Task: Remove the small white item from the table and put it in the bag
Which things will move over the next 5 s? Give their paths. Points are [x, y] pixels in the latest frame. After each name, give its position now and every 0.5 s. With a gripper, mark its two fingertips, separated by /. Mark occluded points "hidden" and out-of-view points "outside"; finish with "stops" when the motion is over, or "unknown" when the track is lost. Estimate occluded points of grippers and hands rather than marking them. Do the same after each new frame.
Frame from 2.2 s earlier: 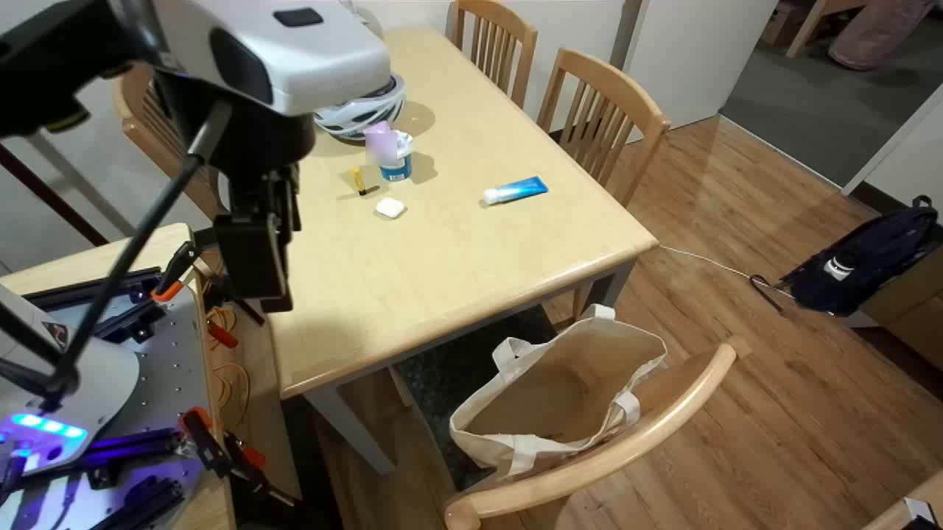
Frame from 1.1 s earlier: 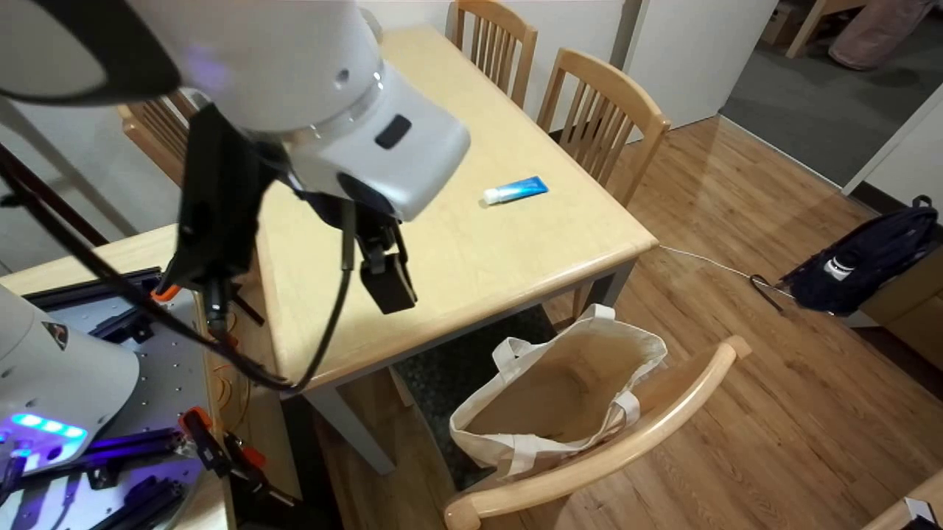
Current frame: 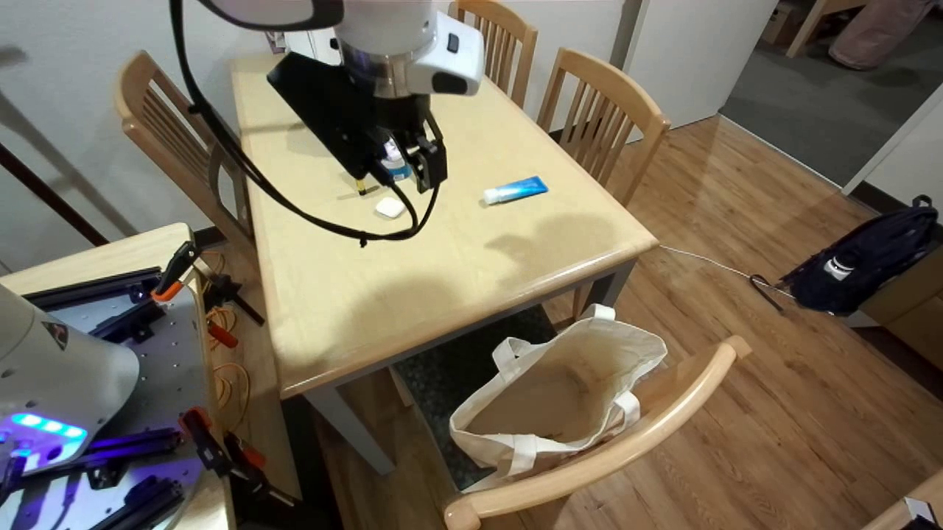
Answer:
gripper: [423, 190]/[385, 147] [401, 167]/[359, 136] [408, 174]/[364, 154] [402, 172]/[360, 157] [393, 191]/[358, 172] [397, 199]/[362, 182] [426, 193]/[390, 178] [414, 195]/[379, 179] [397, 205]/[362, 190] [393, 217]/[360, 204] [403, 215]/[371, 203]

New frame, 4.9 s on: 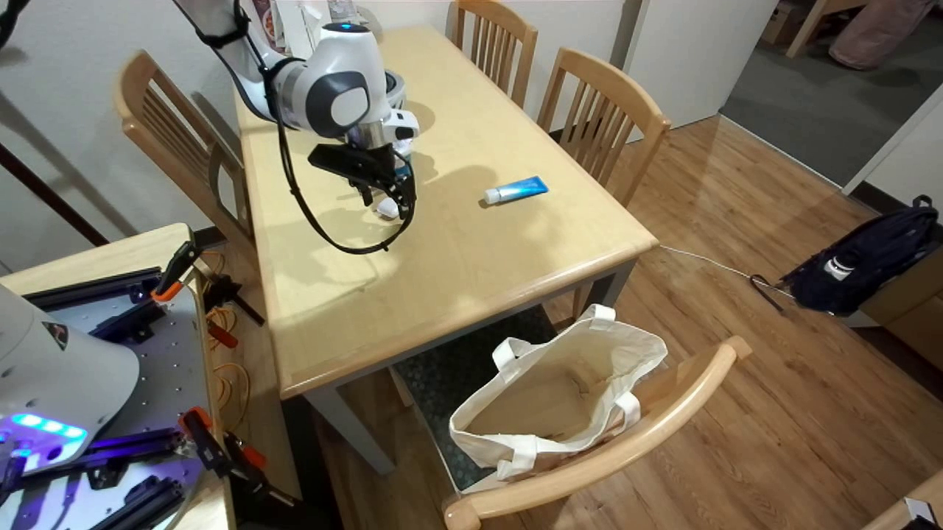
small white case: [389, 208] [389, 208] [389, 208] [394, 208] [421, 208] [449, 215] [476, 249] [502, 299] [503, 313] [513, 353] [522, 379]
gripper: [403, 216]/[371, 204] [403, 214]/[372, 200] [405, 213]/[382, 203] [405, 212]/[387, 204] [439, 215]/[419, 206] [452, 213]/[430, 203] [502, 254]/[479, 244] [528, 318]/[505, 302] [527, 322]/[504, 305] [538, 371]/[518, 346] [541, 399]/[527, 368]

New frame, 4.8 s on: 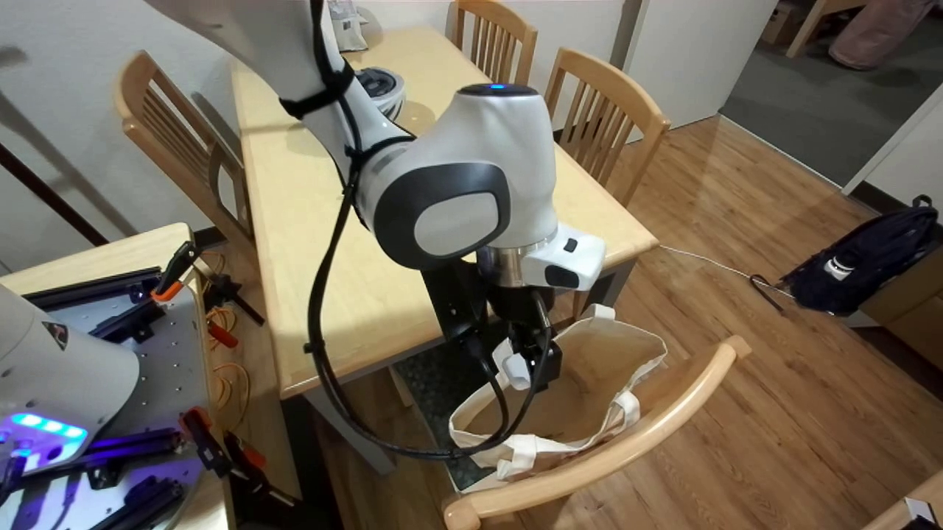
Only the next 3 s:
small white case: [517, 371] [530, 392] hidden hidden hidden hidden hidden
gripper: [539, 388]/[523, 359] [549, 410]/[537, 377] [573, 406]/[553, 353] [597, 412]/[563, 362] [624, 327]/[570, 303] [573, 241]/[523, 227] unknown

